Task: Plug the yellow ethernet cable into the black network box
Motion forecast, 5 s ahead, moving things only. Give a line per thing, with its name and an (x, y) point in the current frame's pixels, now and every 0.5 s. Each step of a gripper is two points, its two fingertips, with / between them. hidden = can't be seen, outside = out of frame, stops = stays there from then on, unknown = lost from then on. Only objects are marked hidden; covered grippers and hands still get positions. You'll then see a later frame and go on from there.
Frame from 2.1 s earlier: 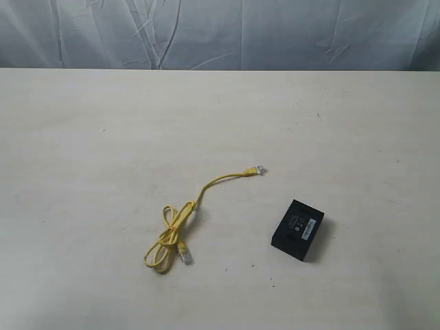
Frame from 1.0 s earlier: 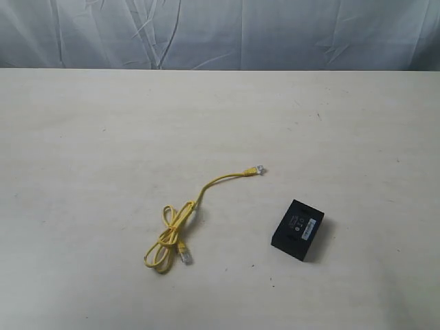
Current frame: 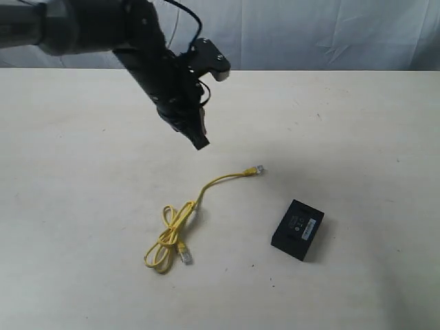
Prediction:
yellow ethernet cable: (183, 225) (183, 225) (183, 225) (168, 228) (137, 231) (114, 254) (114, 251) stops
black network box: (298, 230) (298, 230) (298, 230) (298, 230) (298, 230) (298, 230) (298, 230) (298, 230) (298, 228) (296, 221) (294, 216)
robot's left gripper: (203, 137)/(203, 138) (233, 171)/(234, 176) (235, 174)/(237, 185) (218, 174)/(219, 175) (182, 147)/(183, 149) (161, 179)/(161, 182) (161, 178)/(162, 180) (162, 176)/(163, 178) stops
robot's right gripper: outside outside outside outside outside outside outside (330, 250)/(330, 250) (292, 263)/(292, 263) (303, 258)/(303, 258) (307, 244)/(307, 244)

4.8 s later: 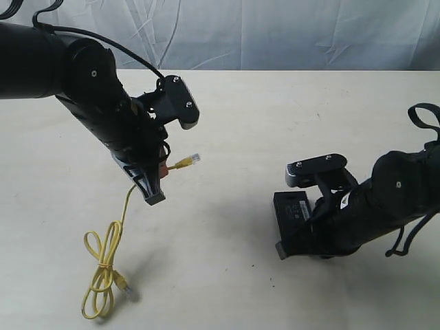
yellow ethernet cable: (115, 247) (114, 249) (132, 260) (146, 276) (164, 272) (168, 274) (169, 275) (169, 275) (176, 271) stops
robot's left gripper: (163, 174)/(164, 176) (163, 174)/(164, 177) (196, 191)/(196, 193) (213, 232)/(214, 234) (233, 224)/(234, 226) (241, 224)/(241, 227) (242, 230)/(242, 232) (241, 230)/(242, 232) (247, 220)/(247, 222) (246, 220)/(247, 222) (245, 223)/(246, 225)
robot's right gripper: (305, 249)/(305, 249) (309, 244)/(309, 244) (337, 181)/(337, 181) (311, 200)/(311, 200) (310, 200)/(310, 200) (310, 199)/(310, 199) (310, 199)/(310, 199) (310, 199)/(310, 199) (311, 199)/(311, 199) (311, 199)/(311, 199) (316, 203)/(316, 203)

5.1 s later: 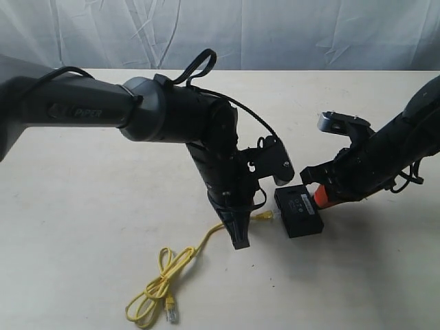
yellow ethernet cable: (176, 273) (177, 272) (179, 272) (184, 273) (191, 272) (186, 280) (190, 278) (194, 276) (199, 272) (201, 269) (201, 269)
black network box: (299, 211) (297, 211) (299, 213) (301, 216) (299, 217) (297, 215) (297, 212) (298, 210) (298, 203) (298, 199) (298, 199)
robot's left gripper: (245, 223)/(246, 225) (246, 224)/(246, 226) (249, 216)/(249, 219) (262, 224)/(263, 226) (253, 217)/(254, 219) (238, 220)/(239, 222) (248, 219)/(249, 221) (254, 215)/(255, 217) (253, 205)/(257, 211) (197, 144)/(198, 144) (70, 107)/(71, 107)
robot's right gripper: (313, 206)/(313, 206) (308, 206)/(308, 206) (309, 206)/(309, 206) (309, 210)/(309, 210) (308, 210)/(308, 210) (310, 203)/(310, 203) (311, 202)/(311, 202) (311, 209)/(311, 209) (324, 202)/(324, 202) (366, 159)/(366, 159) outside

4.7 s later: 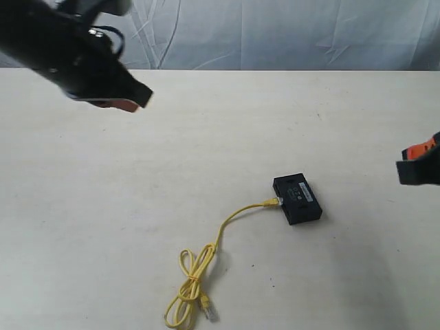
robot's left gripper: (142, 109)/(142, 109) (49, 128)/(49, 128) (39, 132)/(39, 132) (39, 132)/(39, 132) (39, 132)/(40, 132) (39, 133)/(40, 133) (39, 133)/(40, 133) (39, 133)/(40, 133) outside outside outside
robot's right gripper: (402, 160)/(402, 160) outside outside outside outside outside outside outside stops

